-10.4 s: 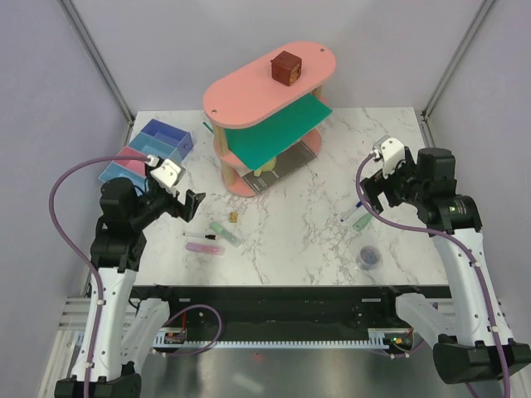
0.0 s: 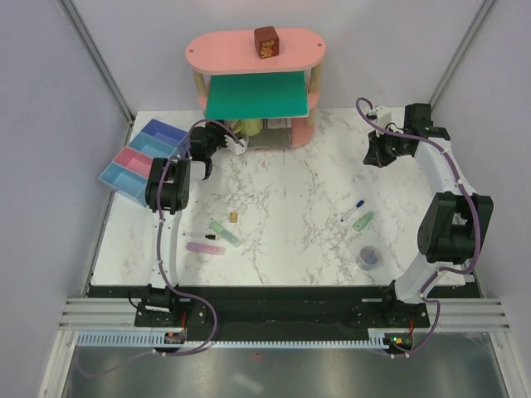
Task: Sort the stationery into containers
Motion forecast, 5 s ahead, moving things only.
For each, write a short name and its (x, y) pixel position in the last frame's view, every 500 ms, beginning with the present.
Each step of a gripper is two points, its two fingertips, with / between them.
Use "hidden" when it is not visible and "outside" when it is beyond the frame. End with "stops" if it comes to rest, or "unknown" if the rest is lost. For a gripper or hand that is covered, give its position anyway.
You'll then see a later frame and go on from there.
blue, pink and purple organizer: (147, 158) (147, 158) (147, 158) (147, 158) (147, 158) (153, 163) (155, 162) (155, 162) (155, 161) (164, 162) (186, 176)
robot's left gripper: (222, 118)/(222, 118) (210, 148)/(210, 148) (197, 139)/(197, 139) (184, 173)/(202, 190) (170, 186)/(197, 202) (141, 154)/(169, 154) (147, 141)/(171, 137) (144, 152)/(165, 146) (148, 164)/(166, 158) (156, 166)/(164, 164) (172, 189)/(179, 190)
robot's right gripper: (365, 162)/(365, 162) (367, 160)/(367, 160) (372, 172)/(372, 172) (371, 186)/(390, 168) (375, 201)/(398, 181) (378, 204)/(400, 182) (376, 206)/(398, 185) stops

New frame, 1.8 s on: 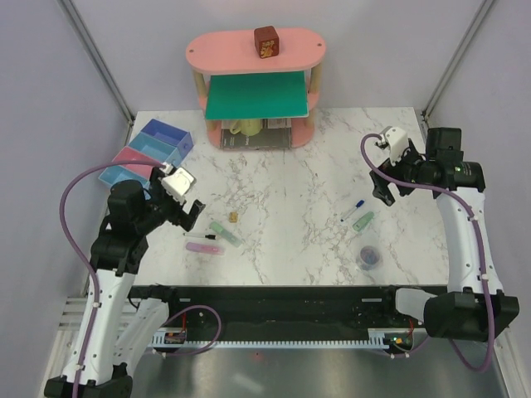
blue, pink and purple organizer: (147, 158) (150, 160) (155, 163) (155, 162) (155, 161) (157, 158) (175, 169) (197, 183) (222, 178) (245, 174) (255, 174)
robot's left gripper: (179, 182)/(203, 204) (160, 179)/(187, 187) (143, 140)/(169, 137) (145, 145)/(166, 140) (144, 158)/(164, 152) (153, 164)/(163, 161) (160, 176)/(168, 175) (192, 193)/(199, 195) (224, 175)/(231, 178) (245, 175)/(250, 178) (257, 177)/(259, 178)
robot's right gripper: (374, 193)/(395, 173) (377, 203)/(399, 182) (377, 204)/(399, 182) (376, 207)/(398, 187) (376, 207)/(398, 187) (376, 207)/(398, 187) (376, 207)/(398, 186) (375, 207)/(397, 187) (375, 213)/(397, 193) stops

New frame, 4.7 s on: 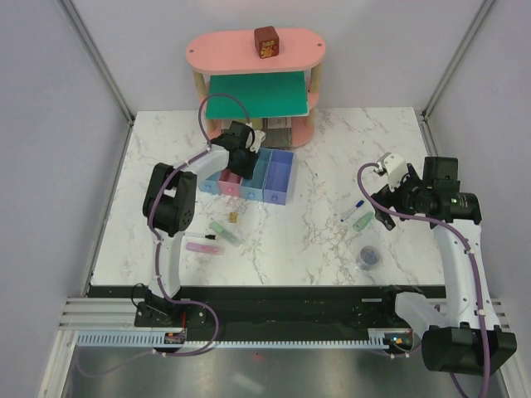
blue, pink and purple organizer: (247, 173) (258, 175) (260, 176) (261, 176) (261, 176) (261, 176) (259, 172) stops
robot's left gripper: (248, 176)/(252, 178) (259, 178)/(261, 178) (256, 184)/(270, 186) (250, 178)/(266, 182) (228, 175)/(250, 187) (200, 188)/(223, 202) (192, 190)/(216, 202) (193, 197)/(216, 209) (209, 204)/(229, 216) (222, 211)/(239, 223) (234, 215)/(236, 216)
robot's right gripper: (376, 215)/(398, 195) (376, 217)/(398, 196) (374, 218)/(395, 198) (366, 216)/(386, 196) (326, 226)/(335, 204) (291, 234)/(294, 211) (286, 224)/(292, 202) (291, 214)/(299, 191) (299, 206)/(308, 181) (334, 210)/(346, 186) (350, 222)/(363, 200)

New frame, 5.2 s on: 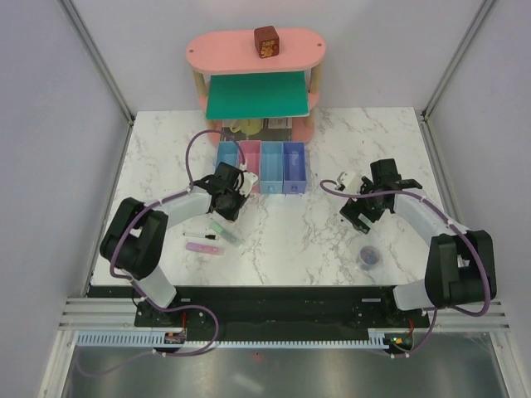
short green correction tape: (363, 221) (363, 221) (363, 221) (363, 221) (365, 222) (378, 227) (384, 225) (377, 209) (331, 179) (290, 165) hidden
robot's left gripper: (235, 216)/(235, 216) (237, 193)/(237, 193) (236, 176)/(236, 176) (235, 164)/(235, 164) (231, 161)/(231, 161) (232, 167)/(232, 167) (224, 156)/(234, 169) (214, 146)/(227, 160) (203, 192)/(213, 207) (199, 208)/(208, 224) (198, 211)/(207, 228)
robot's right gripper: (355, 228)/(369, 206) (358, 229)/(372, 208) (355, 231)/(369, 212) (355, 232)/(371, 214) (357, 229)/(368, 216) (361, 224)/(366, 218) (366, 230)/(370, 224) (369, 212)/(373, 205) (310, 169)/(314, 162) (252, 167)/(254, 160) (226, 171)/(227, 163)

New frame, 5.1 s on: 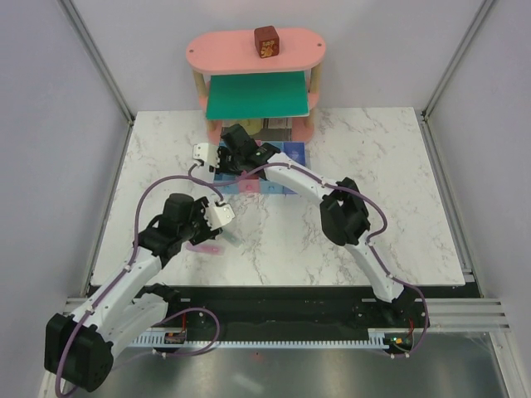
robot's left gripper: (198, 211)/(207, 228) (198, 211)/(206, 228) (198, 212)/(206, 229) (200, 212)/(209, 229) (200, 208)/(209, 225) (212, 213)/(218, 231) (224, 214)/(226, 232) (229, 219)/(227, 237) (231, 226)/(231, 226) (239, 177)/(239, 177) (250, 146)/(250, 146)
robot's right gripper: (225, 169)/(225, 161) (215, 169)/(215, 161) (212, 173)/(213, 150) (223, 172)/(226, 149) (232, 168)/(238, 146) (256, 135)/(270, 109) (315, 172)/(330, 145) (325, 173)/(340, 146) (331, 180)/(347, 154) (355, 192)/(376, 174) (345, 201)/(367, 188)

